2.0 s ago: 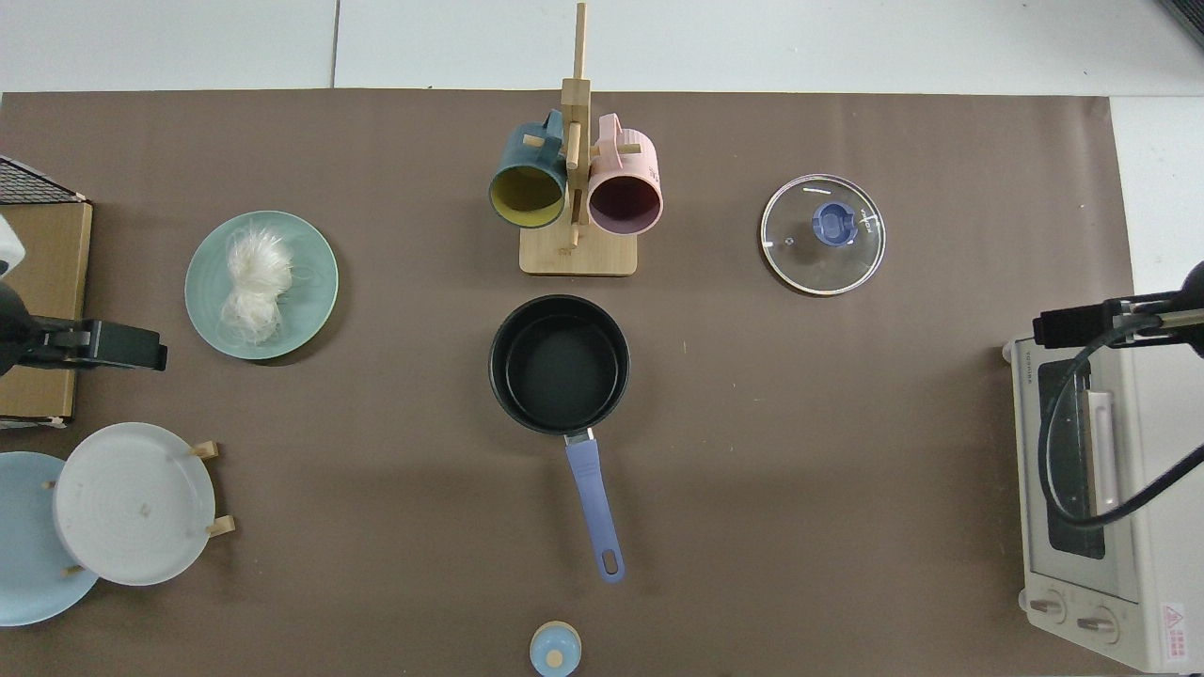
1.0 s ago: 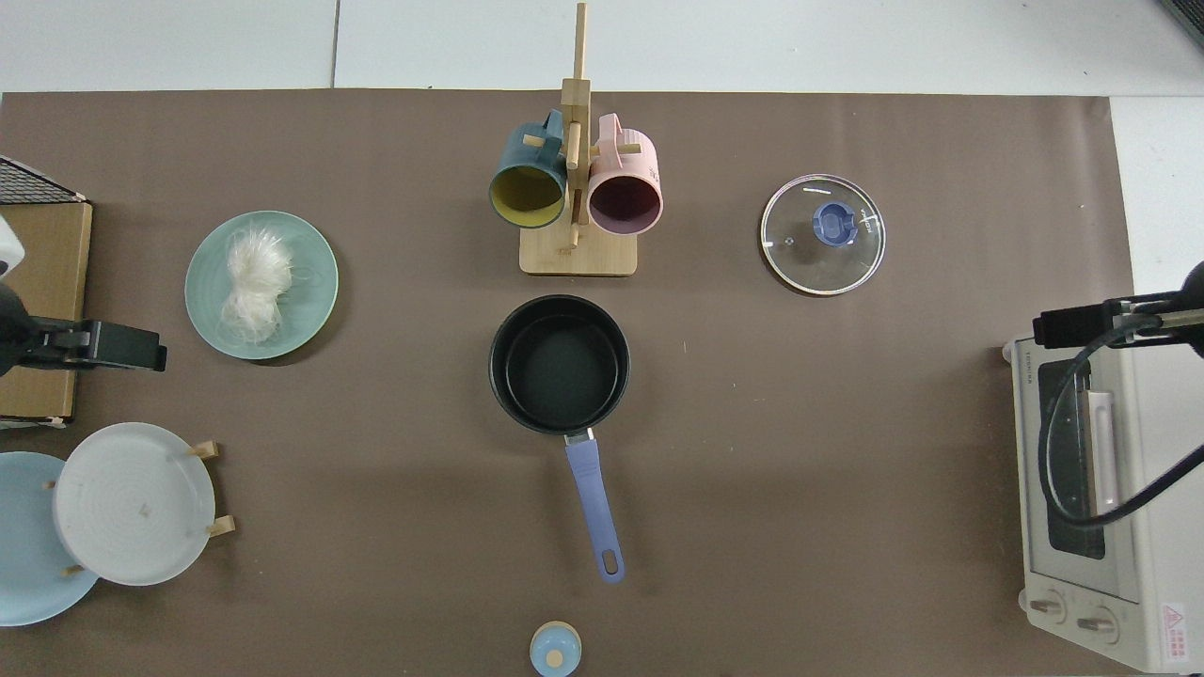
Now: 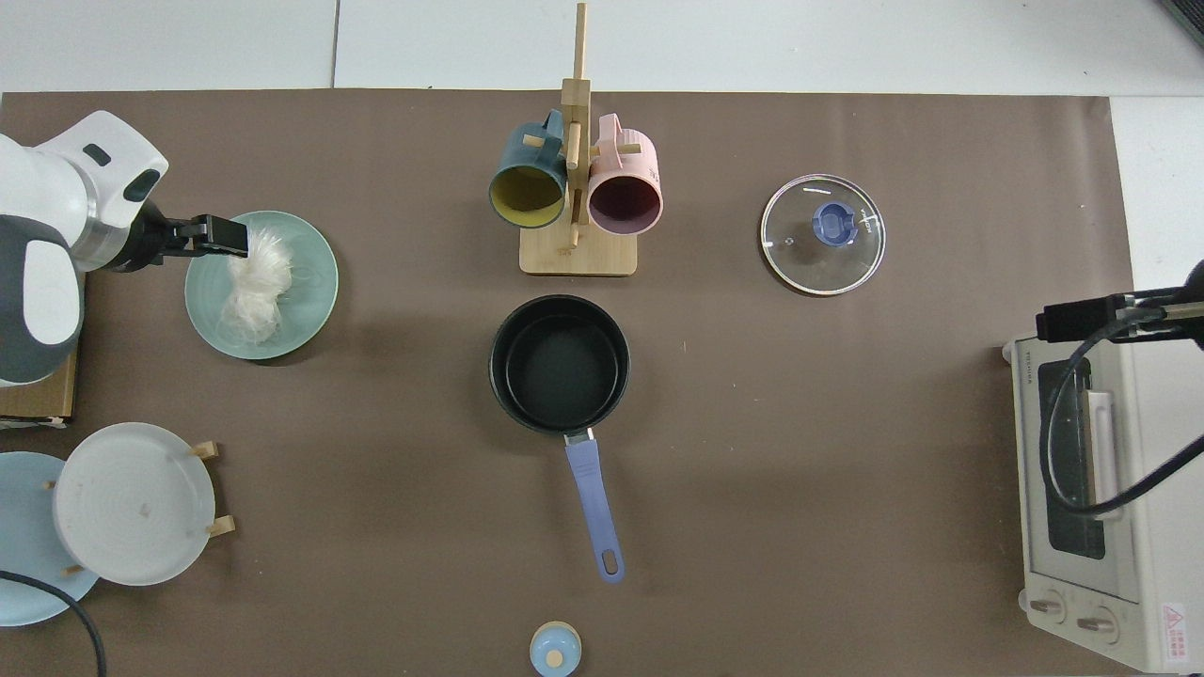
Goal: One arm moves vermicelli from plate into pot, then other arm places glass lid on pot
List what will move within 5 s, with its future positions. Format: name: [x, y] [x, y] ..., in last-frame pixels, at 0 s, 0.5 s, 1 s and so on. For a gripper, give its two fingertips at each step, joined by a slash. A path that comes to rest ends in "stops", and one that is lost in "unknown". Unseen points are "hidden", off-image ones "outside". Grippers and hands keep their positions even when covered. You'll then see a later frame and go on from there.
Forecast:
white vermicelli bundle: [256, 284] [256, 284] [256, 284] [254, 276] [279, 277] [353, 311] [527, 370] [557, 383] [560, 385] [561, 376] [561, 371]
glass lid with blue knob: [822, 235] [822, 235] [822, 235] [822, 235] [822, 235] [822, 235] [822, 235] [822, 235] [826, 228] [846, 222] [857, 266]
robot's left gripper: [236, 248]/[155, 255] [281, 258]/[211, 269] [295, 265]/[228, 276] [290, 269]/[245, 276] [275, 238]/[239, 242] [366, 282]/[325, 288] [548, 338]/[511, 346] [579, 351]/[547, 358] [583, 365]/[552, 371] [588, 346]/[535, 358] [498, 299]/[418, 311]
robot's right gripper: [1150, 320]/[1047, 327] [1108, 281]/[1010, 283] [1009, 224]/[922, 226] [926, 205]/[850, 206] [889, 215]/[821, 216] [864, 219]/[799, 221] [854, 218]/[800, 219] [847, 219]/[807, 220] [847, 219]/[807, 220] [874, 205]/[829, 206] [897, 240]/[847, 243]

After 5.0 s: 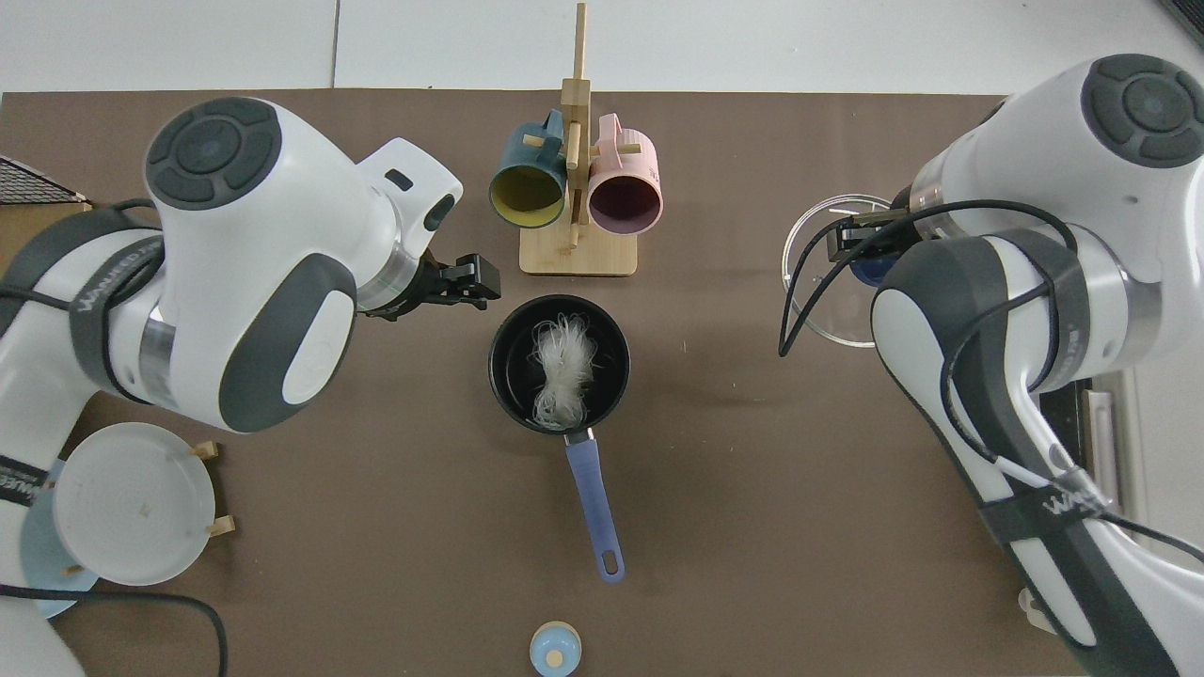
glass lid with blue knob: [858, 271] [843, 289] [647, 378] [568, 392] [553, 371] [559, 364] stops
robot's left gripper: [487, 299]/[406, 310] [274, 314]/[175, 317] [225, 317]/[124, 320] [207, 317]/[107, 321] [210, 324]/[109, 324] [206, 323]/[105, 324] [195, 323]/[94, 325] stops
robot's right gripper: [896, 247]/[845, 250] [773, 325]/[719, 322] [666, 380]/[612, 369] [587, 382]/[538, 367] [577, 349]/[531, 336] [581, 353]/[536, 340] [583, 356]/[538, 343] [599, 358]/[534, 338] [615, 348]/[540, 323] [721, 304]/[634, 283] [919, 251]/[827, 253]

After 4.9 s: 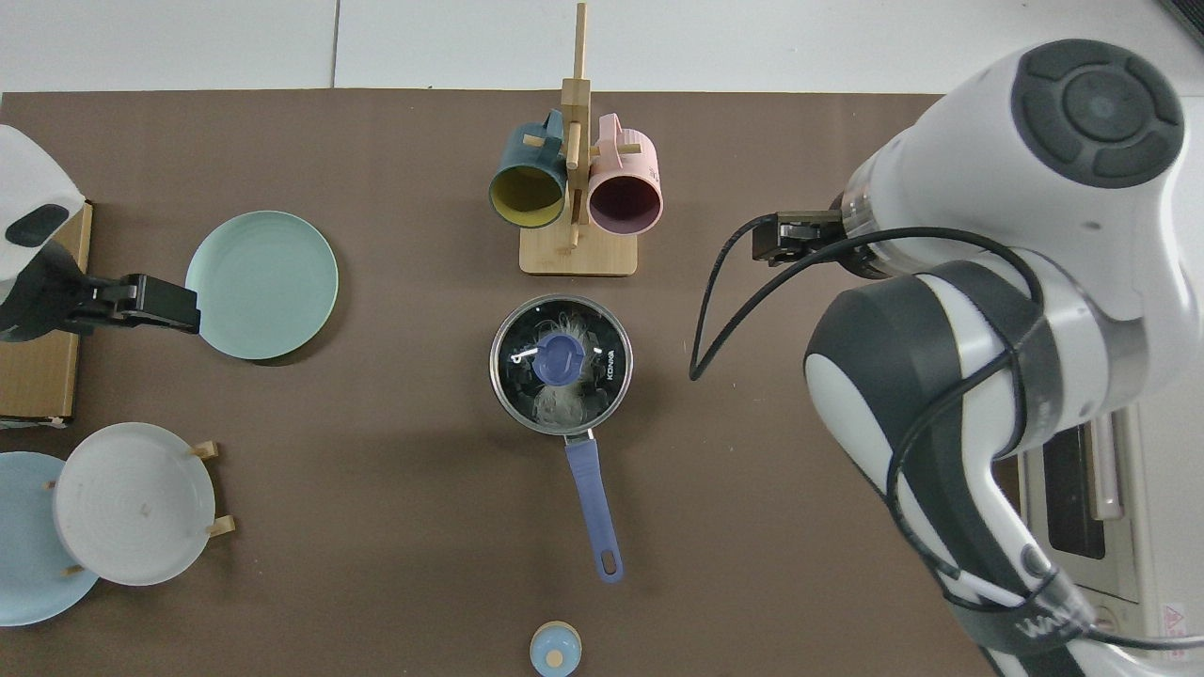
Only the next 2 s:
robot's right gripper: [879, 258]/[787, 255] [1071, 268]/[975, 278] [1189, 310]/[1086, 323] outside/[1113, 346] [1158, 349]/[1064, 361]

